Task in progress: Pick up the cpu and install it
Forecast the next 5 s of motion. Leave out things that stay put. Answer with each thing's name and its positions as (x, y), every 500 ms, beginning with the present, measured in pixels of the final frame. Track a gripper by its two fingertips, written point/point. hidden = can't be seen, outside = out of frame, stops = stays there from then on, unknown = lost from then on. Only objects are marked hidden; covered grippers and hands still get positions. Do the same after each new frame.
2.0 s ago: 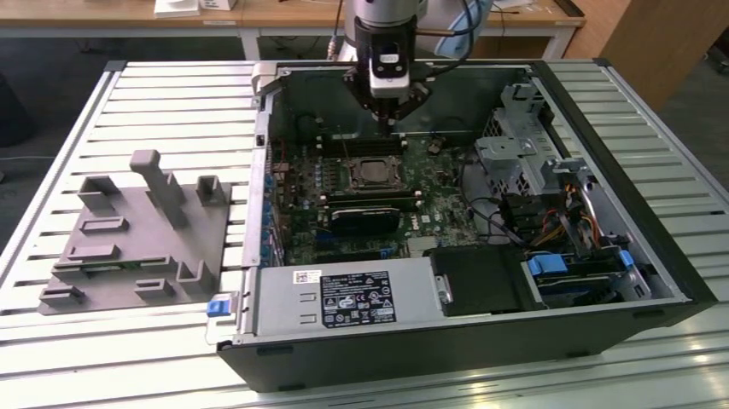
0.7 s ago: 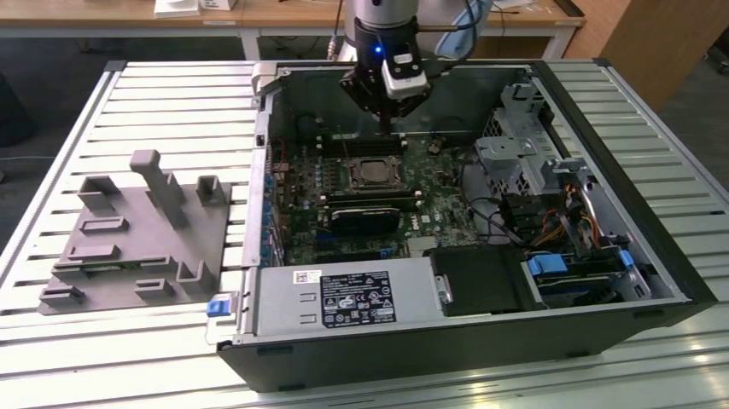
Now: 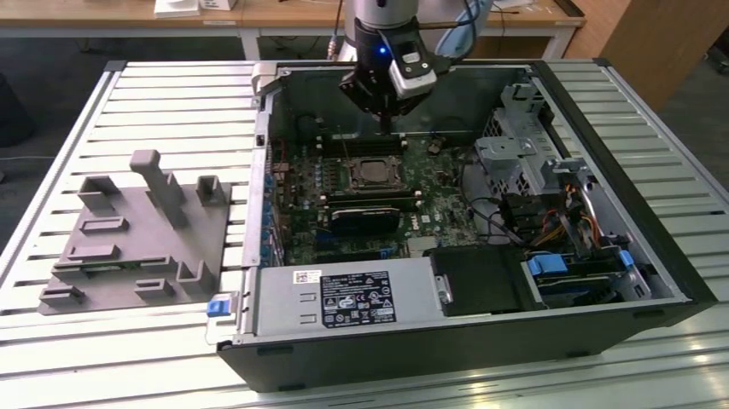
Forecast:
gripper: (386, 137)/(385, 137) (386, 137)/(385, 137) (385, 136)/(385, 136) (380, 136)/(380, 136) (379, 139)/(378, 139) (370, 140)/(369, 140) (365, 141)/(364, 141) (360, 141)/(359, 141) (354, 141)/(354, 141) (348, 142)/(348, 142) (344, 143)/(344, 143)

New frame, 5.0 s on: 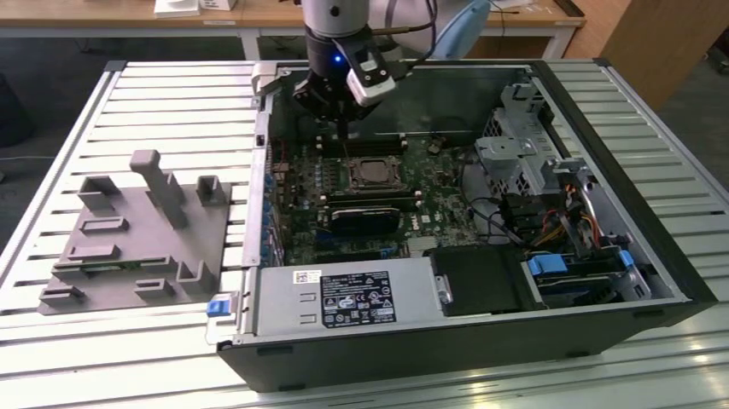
metal CPU socket lever: (346, 148) (346, 148) (346, 148) (346, 148) (346, 148) (347, 147) (348, 147) (349, 147) (360, 148) (366, 149) (368, 150)

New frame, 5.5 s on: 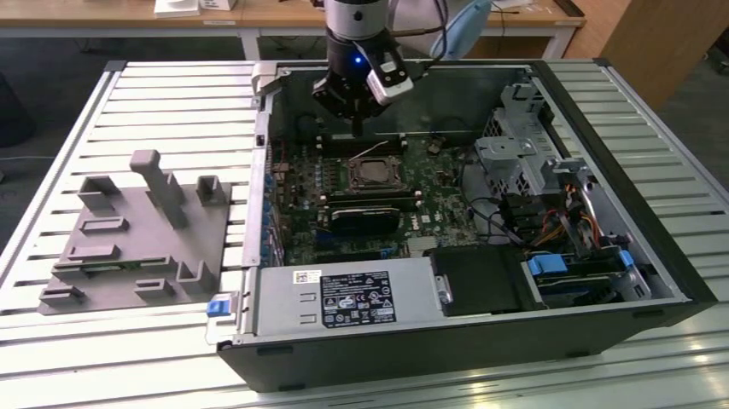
gripper: (357, 138)/(357, 138) (362, 140)/(362, 140) (364, 143)/(364, 143) (366, 146)/(366, 146) (368, 147)/(368, 147) (370, 148)/(370, 148) (372, 149)/(371, 149) (374, 150)/(374, 150) (378, 151)/(377, 151) stops

